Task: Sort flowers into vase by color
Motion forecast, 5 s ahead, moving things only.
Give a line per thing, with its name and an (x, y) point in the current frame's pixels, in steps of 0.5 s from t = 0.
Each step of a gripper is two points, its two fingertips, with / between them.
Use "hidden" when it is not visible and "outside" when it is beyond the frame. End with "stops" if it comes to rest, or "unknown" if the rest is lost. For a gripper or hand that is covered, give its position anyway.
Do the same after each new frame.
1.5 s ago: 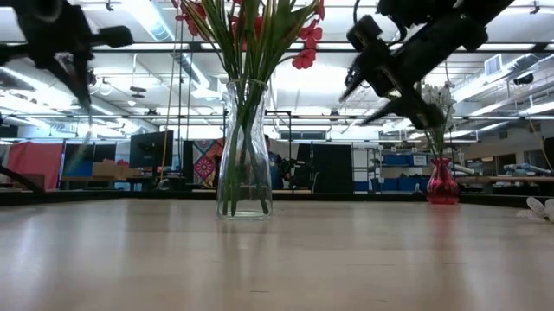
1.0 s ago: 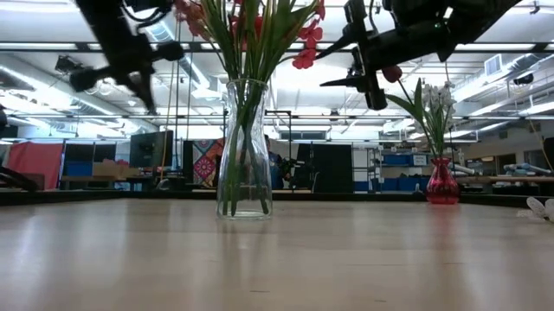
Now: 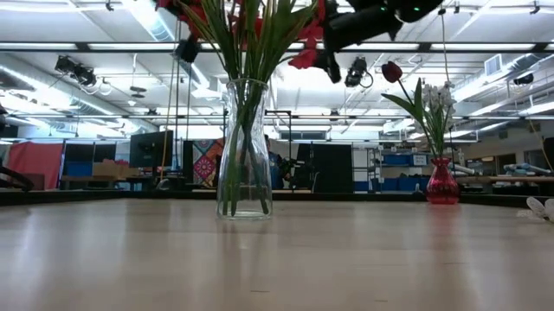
red tulip with green stem: (242, 35) (248, 33) (253, 31) (265, 29) (281, 26) (378, 41) (430, 60) (434, 82) (424, 109) (422, 124) (408, 132)
robot's left gripper: (235, 43)/(234, 44) (248, 24)/(248, 25) (252, 19)/(251, 20) (250, 19)/(248, 28) (220, 58)/(224, 59) (200, 79)/(206, 74) (193, 88)/(199, 83) (191, 89)/(198, 84) (190, 90)/(197, 85) (189, 91)/(196, 86) (183, 96)/(190, 91)
robot's right gripper: (284, 42)/(289, 62) (258, 11)/(259, 33) (253, 12)/(253, 20) (254, 30)/(255, 31) (307, 25)/(307, 26) (374, 25)/(374, 25) (424, 54)/(425, 54) (431, 69)/(432, 69) (417, 96)/(418, 96) (419, 110)/(427, 110) (431, 118)/(443, 121)

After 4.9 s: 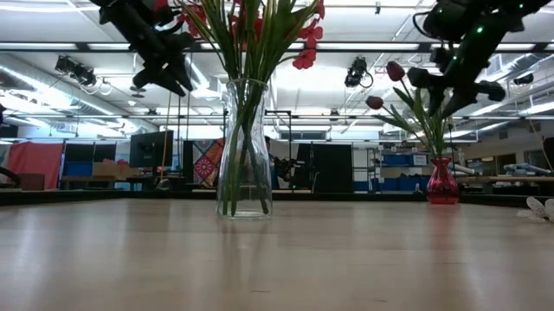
white flower sprig: (542, 211) (542, 211) (542, 211) (542, 211) hidden (532, 228) (524, 185) (486, 109) (390, 36) (303, 13) (277, 13)
robot's left gripper: (184, 95)/(191, 90) (173, 102)/(180, 97) (167, 105)/(172, 100) (157, 108)/(161, 103) (152, 108)/(158, 102) (159, 106)/(165, 100) (162, 106)/(167, 101) (187, 96)/(189, 94) (220, 68)/(219, 68) (250, 20)/(249, 23) (277, 18)/(277, 24)
robot's right gripper: (427, 117)/(439, 119) (433, 121)/(447, 127) (441, 109)/(461, 120) outside outside outside outside (480, 113)/(482, 114) (366, 63)/(369, 66) (299, 13)/(299, 15) outside

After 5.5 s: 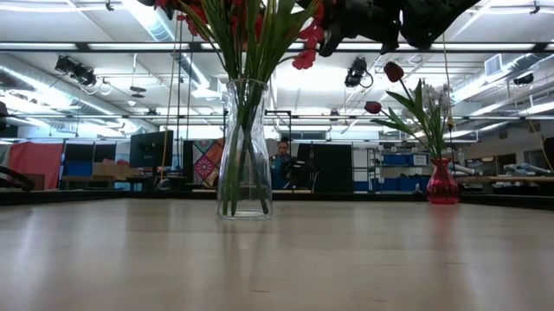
white flower sprig: (273, 13) (269, 13) (267, 16) (267, 17) (267, 16) (268, 13) (316, 25) (375, 39) (435, 54) (430, 86) (431, 100)
robot's left gripper: (281, 25)/(281, 28) (271, 17)/(271, 18) (250, 24)/(250, 23) (264, 35)/(264, 34) (268, 30)/(268, 29) (273, 22)/(273, 21) (270, 31)/(270, 20) (235, 43)/(237, 28) (230, 50)/(233, 37) (225, 61)/(229, 49) (224, 63)/(228, 52)
robot's right gripper: outside outside outside/(308, 14) (287, 10)/(291, 28) outside/(286, 16) outside/(281, 8) (288, 17)/(288, 18) (383, 34)/(384, 34) (431, 61)/(432, 61) (429, 99)/(430, 99) (433, 111)/(433, 111)

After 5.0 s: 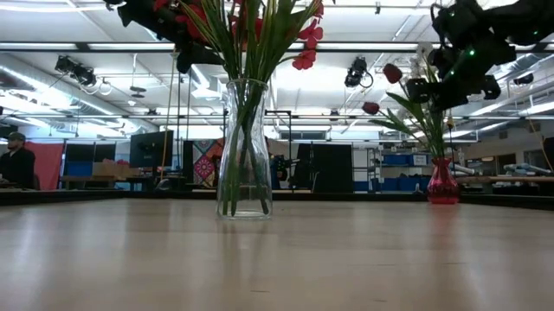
red tulip with green stem: (407, 136) (428, 136) (423, 137) (418, 138) stops
white flower sprig: (431, 100) (433, 115) (426, 117) (420, 118) stops
robot's left gripper: (224, 63)/(228, 52) (223, 64)/(227, 53) (222, 67)/(225, 56) (224, 60)/(226, 49) (215, 2)/(215, 2) outside (152, 54)/(152, 54) (154, 75)/(154, 75) (153, 84)/(153, 84) (150, 101)/(150, 101) (153, 103)/(153, 103)
robot's right gripper: (433, 111)/(433, 111) (435, 126)/(442, 125) (424, 131)/(437, 132) (417, 87)/(434, 95) (388, 3)/(389, 11) outside outside (441, 23)/(441, 23) (431, 59)/(431, 59) (440, 63)/(440, 63) (437, 74)/(437, 75)

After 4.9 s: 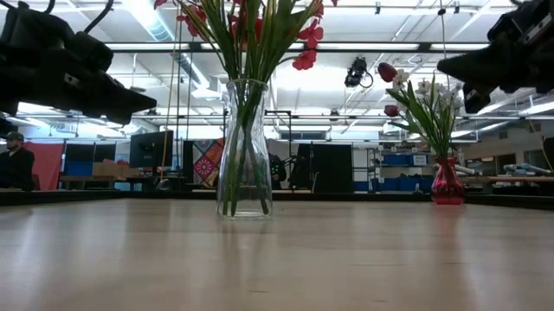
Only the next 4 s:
robot's left gripper: (153, 103)/(153, 103) (149, 80)/(149, 80) (145, 64)/(145, 64) (147, 88)/(147, 88) stops
robot's right gripper: (439, 66)/(439, 66) (438, 72)/(438, 72) (440, 71)/(440, 72) (435, 78)/(434, 80) stops

